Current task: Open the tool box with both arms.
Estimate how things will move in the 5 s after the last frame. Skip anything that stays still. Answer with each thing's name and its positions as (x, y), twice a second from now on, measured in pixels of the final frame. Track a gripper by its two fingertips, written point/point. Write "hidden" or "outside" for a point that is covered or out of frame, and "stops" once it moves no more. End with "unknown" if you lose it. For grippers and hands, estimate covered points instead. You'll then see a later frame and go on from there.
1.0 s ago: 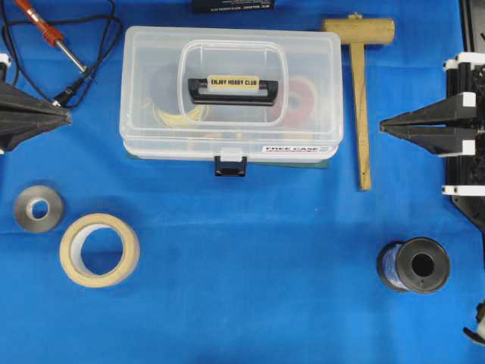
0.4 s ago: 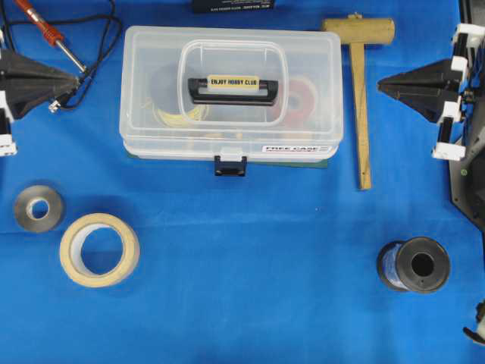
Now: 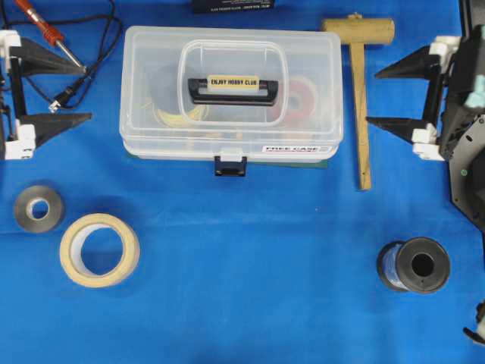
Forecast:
clear plastic tool box: (231, 95) (231, 95) (231, 95) (231, 93) (231, 90) (231, 88) (232, 82) stops
robot's left gripper: (81, 66)/(91, 121) (102, 66)/(115, 117) (112, 56)/(128, 105) (110, 55)/(126, 104) (103, 41)/(120, 92) (103, 34)/(121, 86) (98, 5)/(122, 56) outside/(118, 25) outside outside outside
robot's right gripper: (367, 126)/(380, 77) (352, 126)/(366, 81) (338, 121)/(352, 76) (336, 118)/(350, 73) (339, 104)/(354, 56) (340, 99)/(356, 50) (344, 71)/(365, 22) (345, 42)/outside (341, 10)/outside outside outside

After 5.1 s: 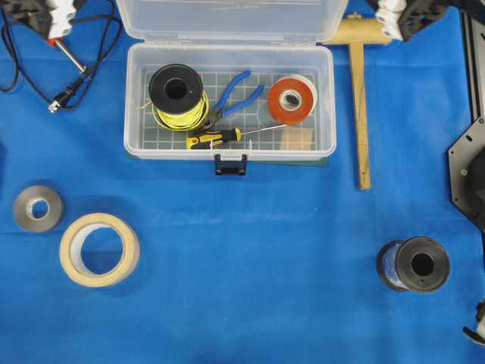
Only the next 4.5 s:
robot's left gripper: outside outside (66, 12)/(88, 67) (90, 85)/(92, 146) (59, 95)/(59, 155) (53, 101)/(53, 159) stops
robot's right gripper: outside outside (353, 64)/(375, 17) (345, 149)/(350, 94) (390, 158)/(395, 105) (394, 162)/(398, 112) stops

